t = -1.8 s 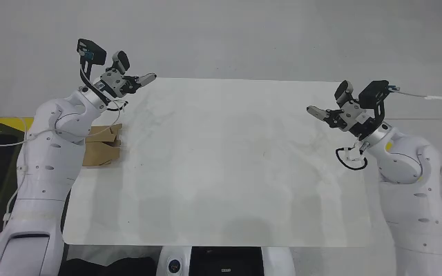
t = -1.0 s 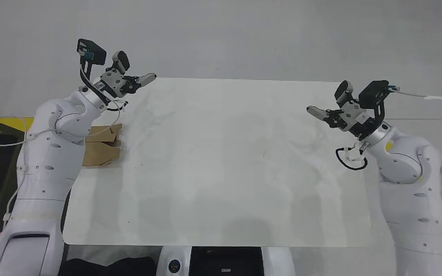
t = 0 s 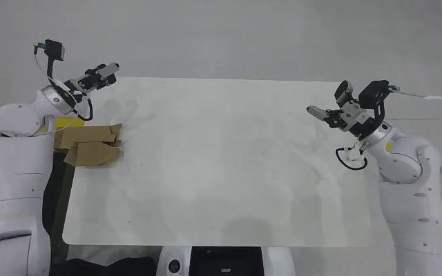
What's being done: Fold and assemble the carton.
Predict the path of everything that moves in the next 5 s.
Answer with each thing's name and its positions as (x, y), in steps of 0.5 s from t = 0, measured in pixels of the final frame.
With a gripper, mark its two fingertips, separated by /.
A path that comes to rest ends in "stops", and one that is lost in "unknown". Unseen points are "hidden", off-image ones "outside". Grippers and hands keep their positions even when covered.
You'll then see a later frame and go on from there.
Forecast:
brown cardboard carton: (90, 145) (90, 145) (90, 145) (90, 145) (90, 145) (90, 145) (90, 144) (88, 128) (95, 106) (141, 104) (180, 128)
robot's left gripper: (111, 72)/(116, 66) (89, 84)/(91, 65) (46, 94)/(48, 68) (34, 118)/(32, 91) (47, 136)/(35, 112) (64, 149)/(51, 126) (67, 146)/(57, 131) (51, 119)/(51, 119) (58, 84)/(58, 84) (119, 72)/(119, 71) (173, 95)/(173, 94)

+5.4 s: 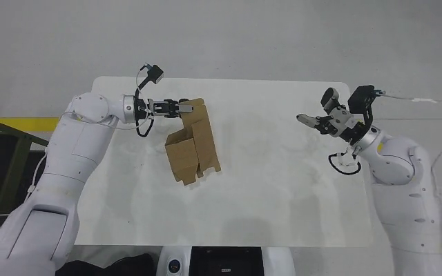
brown cardboard carton: (193, 144) (202, 148) (214, 156) (221, 155) (224, 149) (227, 142) (234, 124) (236, 118) (234, 119) (229, 126) (230, 142)
robot's left gripper: (193, 109)/(193, 109) (204, 113)/(204, 113) (222, 121)/(222, 121) (225, 126)/(225, 126) (225, 125)/(225, 125) (207, 105)/(207, 111) (210, 120)/(213, 129) (214, 122)/(216, 127) (216, 125)/(216, 125) (208, 129)/(208, 129) (212, 143)/(212, 143)
robot's right gripper: (297, 119)/(321, 92) (263, 138)/(275, 110) (239, 158)/(237, 133) (230, 162)/(227, 141) (224, 153)/(224, 153) (235, 135)/(235, 134) (245, 112)/(245, 112) (245, 109)/(245, 109) (244, 110)/(244, 109) (262, 136)/(255, 128) (268, 152)/(261, 147)

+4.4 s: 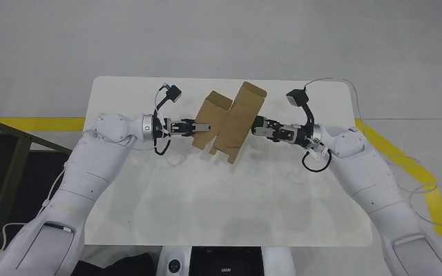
brown cardboard carton: (229, 123) (230, 139) (231, 151) (230, 150) (231, 154) (232, 153) (236, 143) (241, 129) (244, 121) stops
robot's left gripper: (210, 128)/(210, 128) (211, 140)/(211, 140) (213, 152)/(213, 152) (212, 149)/(212, 149) (213, 154)/(213, 154) (214, 156)/(214, 156) (206, 132)/(207, 124) (209, 124)/(206, 109) (209, 122)/(200, 106) (210, 117)/(202, 100) (211, 115)/(207, 99)
robot's right gripper: (257, 132)/(251, 124) (268, 150)/(261, 145) (266, 150)/(258, 145) (268, 147)/(261, 143) (256, 146)/(252, 144) (251, 146)/(251, 146) (259, 132)/(259, 132) (261, 117)/(261, 117) (262, 117)/(262, 117) (259, 119)/(259, 119) (257, 119)/(257, 119)

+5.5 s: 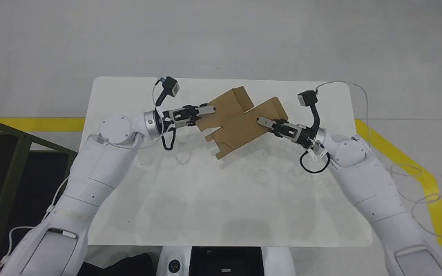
brown cardboard carton: (240, 121) (242, 121) (242, 123) (240, 123) (228, 124) (219, 134) (223, 144) (225, 145) (228, 143) (231, 141) (234, 139)
robot's left gripper: (214, 112)/(214, 108) (213, 115)/(214, 114) (214, 118)/(215, 118) (214, 117)/(214, 117) (206, 120)/(206, 120) (208, 131)/(208, 131) (213, 141)/(213, 141) (214, 142)/(214, 142) (213, 141)/(213, 142) (213, 142)/(213, 142) (211, 139)/(213, 144)
robot's right gripper: (257, 119)/(257, 119) (258, 119)/(258, 119) (258, 119)/(258, 119) (258, 121)/(258, 121) (283, 135)/(277, 122) (265, 146)/(255, 129) (247, 143)/(243, 131) (238, 143)/(236, 135) (234, 138)/(232, 134) (228, 139)/(227, 137) (229, 137)/(228, 137)

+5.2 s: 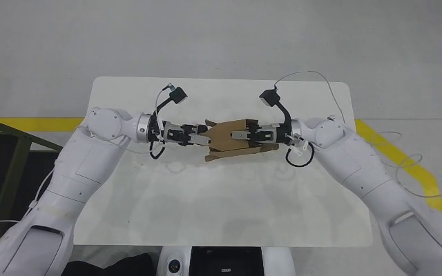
brown cardboard carton: (235, 138) (236, 135) (236, 133) (231, 135) (232, 135) (232, 136) (233, 135) (236, 121) (236, 114) (238, 118) (240, 122)
robot's left gripper: (207, 135)/(208, 142) (206, 135)/(196, 131) (216, 142)/(207, 140) (219, 141)/(214, 141) (214, 134)/(210, 131) (211, 122)/(213, 126) (210, 121)/(212, 125) (213, 129)/(213, 133) (217, 136)/(215, 140) (218, 136)/(217, 138) (215, 132)/(213, 132)
robot's right gripper: (230, 134)/(230, 134) (233, 129)/(233, 129) (228, 129)/(228, 129) (223, 131)/(223, 131) (229, 126)/(229, 126) (226, 135)/(226, 135) (228, 131)/(228, 131) (234, 117)/(234, 117) (234, 109)/(234, 109) stops

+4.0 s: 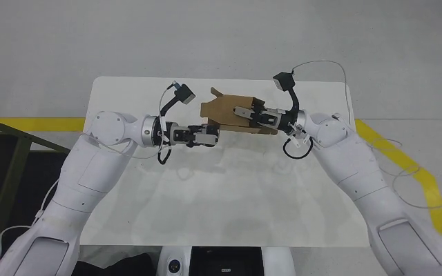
brown cardboard carton: (236, 114) (238, 118) (240, 122) (242, 126) (239, 128) (236, 130) (234, 131) (232, 131) (233, 129) (234, 126) (234, 125)
robot's left gripper: (217, 136)/(215, 140) (218, 136)/(217, 138) (215, 132)/(213, 132) (194, 111)/(197, 114) (188, 116)/(203, 128) (194, 118)/(211, 132) (196, 120)/(210, 133) (199, 118)/(212, 131) (199, 117)/(212, 129) (197, 125)/(212, 142) (197, 118)/(211, 134)
robot's right gripper: (234, 109)/(234, 109) (230, 111)/(230, 110) (231, 109)/(231, 109) (243, 122)/(243, 122) (249, 125)/(249, 125) (238, 130)/(238, 130) (233, 130)/(233, 130) (229, 133)/(228, 133) (230, 130)/(230, 130) (242, 117)/(242, 117) (230, 128)/(230, 128)

